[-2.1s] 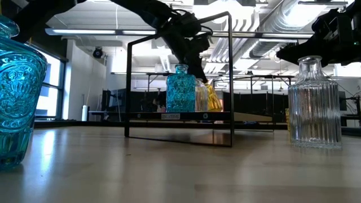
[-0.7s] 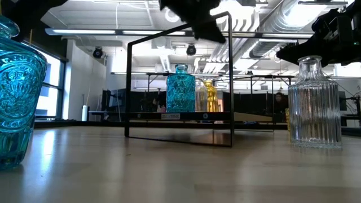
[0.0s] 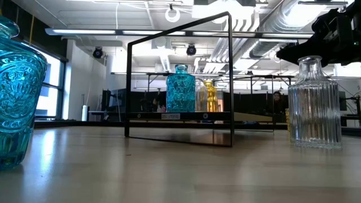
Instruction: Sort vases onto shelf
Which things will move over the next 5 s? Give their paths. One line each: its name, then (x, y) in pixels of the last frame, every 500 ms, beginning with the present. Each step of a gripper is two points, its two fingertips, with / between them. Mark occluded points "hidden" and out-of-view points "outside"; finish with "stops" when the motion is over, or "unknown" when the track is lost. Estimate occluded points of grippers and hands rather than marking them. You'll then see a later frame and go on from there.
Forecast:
robot's left gripper: outside outside outside (91, 38)/(93, 37) (120, 17)/(122, 15) (120, 24)/(121, 21) (132, 27)/(133, 24) (132, 33)/(134, 32) (129, 42)/(131, 42) stops
robot's right gripper: (277, 55)/(277, 55) (279, 30)/(279, 30) outside outside outside (284, 27)/(284, 27) (303, 46)/(303, 46) (306, 56)/(306, 56) (302, 73)/(302, 73) (299, 78)/(299, 79) (304, 85)/(302, 87)

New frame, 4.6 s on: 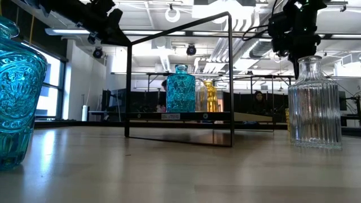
robot's right gripper: (298, 77)/(297, 79) (306, 92)/(303, 93) (302, 96)/(299, 95) (299, 98)/(297, 97) (292, 99)/(292, 98) (292, 102)/(292, 101) (293, 102)/(293, 101) (296, 103)/(296, 101) (313, 102)/(314, 100) (318, 94)/(319, 93) (315, 98)/(316, 97)

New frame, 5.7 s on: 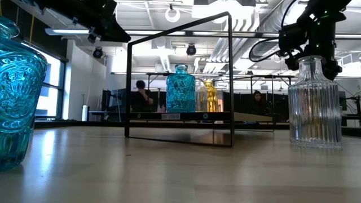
squat yellow diamond-pattern vase: hidden hidden hidden (335, 116) (337, 114) (327, 108) (286, 95) (266, 74) (251, 80) (241, 95) (237, 95)
robot's right gripper: (319, 98)/(322, 98) (323, 98)/(326, 98) (330, 102)/(334, 102) (329, 105)/(333, 104) (336, 101)/(338, 101) (331, 95)/(332, 95) (297, 81)/(297, 82) (265, 45)/(265, 46) (254, 72)/(254, 72) (246, 83)/(246, 83) (240, 82)/(240, 82)

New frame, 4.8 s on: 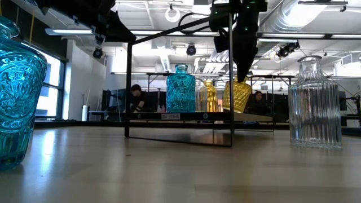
robot's right gripper: (240, 82)/(240, 82) (239, 82)/(240, 82) (239, 81)/(239, 82) (238, 80)/(238, 81) (238, 80)/(238, 81) (238, 79)/(238, 81) (232, 79)/(232, 81) (230, 80)/(230, 82) (225, 79)/(226, 81) (227, 80)/(228, 81) (234, 73)/(235, 74)

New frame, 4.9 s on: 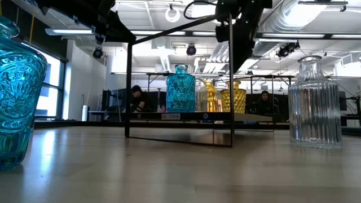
robot's left gripper: (136, 41)/(137, 39) (136, 41)/(137, 39) (136, 41)/(137, 39) (136, 41)/(137, 39) (136, 41)/(137, 39) (136, 41)/(137, 39) (130, 52)/(131, 50) (133, 39)/(133, 37) (131, 31)/(130, 29) (133, 38)/(132, 36) (136, 34)/(135, 32)
robot's right gripper: (232, 71)/(233, 73) (233, 82)/(233, 82) (229, 84)/(229, 84) (227, 85)/(227, 85) (227, 83)/(227, 83) (228, 72)/(228, 72) (266, 57)/(266, 57) (311, 42)/(311, 42) (355, 29)/(355, 29) outside outside

